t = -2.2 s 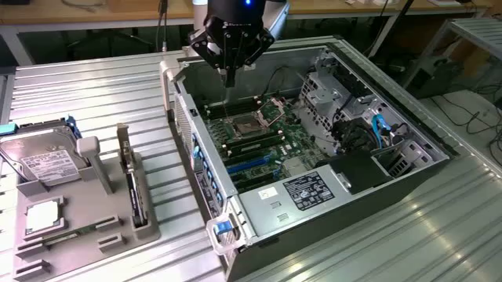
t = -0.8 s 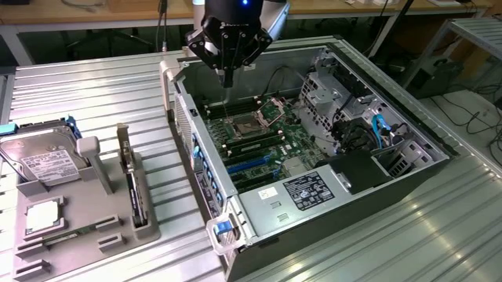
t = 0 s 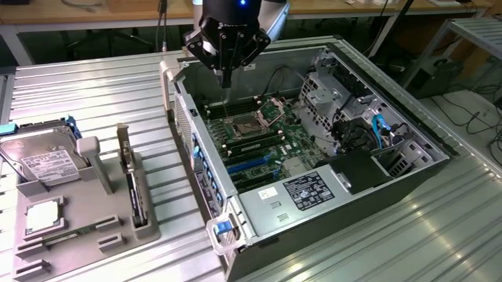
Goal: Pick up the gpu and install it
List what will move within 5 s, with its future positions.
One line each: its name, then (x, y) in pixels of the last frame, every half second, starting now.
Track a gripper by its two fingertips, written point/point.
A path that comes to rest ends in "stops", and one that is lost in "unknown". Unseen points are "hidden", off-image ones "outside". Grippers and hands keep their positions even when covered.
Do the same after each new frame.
gripper: (225, 84)/(225, 84) (224, 85)/(223, 85) (223, 85)/(222, 85) (221, 85)/(221, 85) (220, 86)/(220, 86) (218, 86)/(218, 86) (217, 87)/(216, 87) (215, 87)/(214, 87) (213, 88)/(213, 88) (211, 89)/(211, 89) (209, 90)/(209, 90)

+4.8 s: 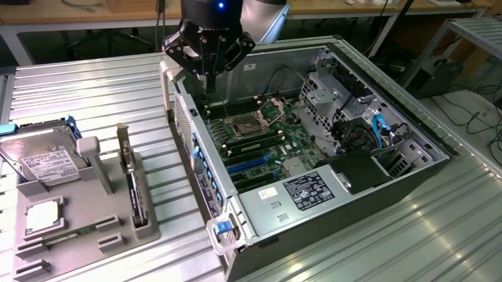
gripper: (210, 89)/(210, 89) (208, 90)/(208, 90) (207, 91)/(206, 91) (205, 92)/(205, 92) (204, 92)/(204, 92) (203, 93)/(202, 93) (201, 94)/(200, 94) (199, 95)/(199, 95) (198, 96)/(198, 96) stops

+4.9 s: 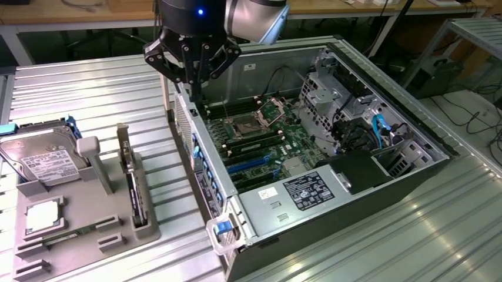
gripper: (196, 98)/(195, 98) (194, 98)/(194, 99) (193, 100)/(192, 100) (191, 101)/(191, 101) (190, 102)/(189, 102) (188, 103)/(188, 103) (187, 104)/(186, 104) (185, 105)/(185, 105) (183, 107)/(183, 107) (182, 108)/(181, 108) (180, 110)/(179, 110)

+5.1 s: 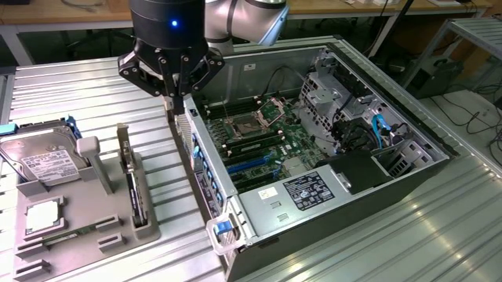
gripper: (179, 110)/(179, 110) (177, 111)/(177, 111) (176, 113)/(175, 113) (173, 115)/(173, 115) (172, 116)/(171, 116) (170, 117)/(170, 117) (169, 119)/(168, 119) (167, 120)/(166, 120) (164, 122)/(164, 122) (162, 123)/(162, 123) (160, 124)/(159, 124)

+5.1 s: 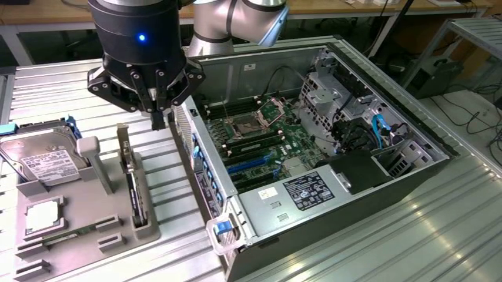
gripper: (160, 125)/(159, 125) (157, 126)/(157, 126) (155, 127)/(155, 128) (154, 128)/(153, 128) (151, 130)/(151, 130) (149, 131)/(149, 131) (147, 132)/(146, 132) (144, 133)/(144, 133) (142, 135)/(141, 135) (139, 136)/(138, 136) (136, 138)/(136, 138)

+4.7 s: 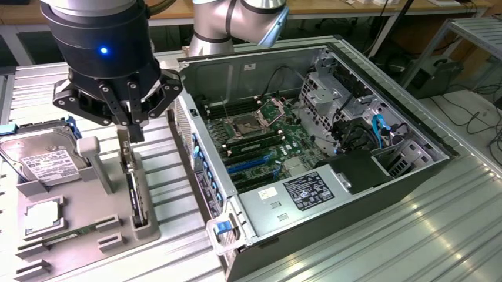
gripper: (138, 137)/(138, 137) (135, 139)/(135, 139) (133, 140)/(133, 140) (131, 142)/(130, 142) (128, 144)/(128, 144) (125, 145)/(125, 146) (122, 147)/(122, 147) (120, 148)/(120, 148) (120, 148)/(119, 148) (120, 147)/(119, 147) (119, 144)/(119, 144)

